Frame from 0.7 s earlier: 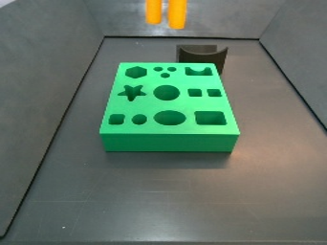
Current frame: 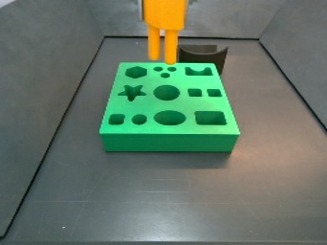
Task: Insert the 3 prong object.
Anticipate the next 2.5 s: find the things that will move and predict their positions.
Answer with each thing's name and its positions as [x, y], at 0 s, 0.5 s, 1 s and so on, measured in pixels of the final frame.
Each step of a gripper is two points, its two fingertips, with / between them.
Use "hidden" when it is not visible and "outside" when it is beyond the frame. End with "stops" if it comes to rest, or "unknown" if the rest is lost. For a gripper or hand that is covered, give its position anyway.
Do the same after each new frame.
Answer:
orange three-prong peg: [164, 25] [161, 37] [159, 43] [162, 46] [162, 48] [161, 51]
robot gripper: [142, 19]/[186, 19] [142, 35]/[179, 36] [142, 40]/[174, 43] [145, 42]/[177, 46] [146, 44]/[176, 50] [146, 46]/[174, 53]

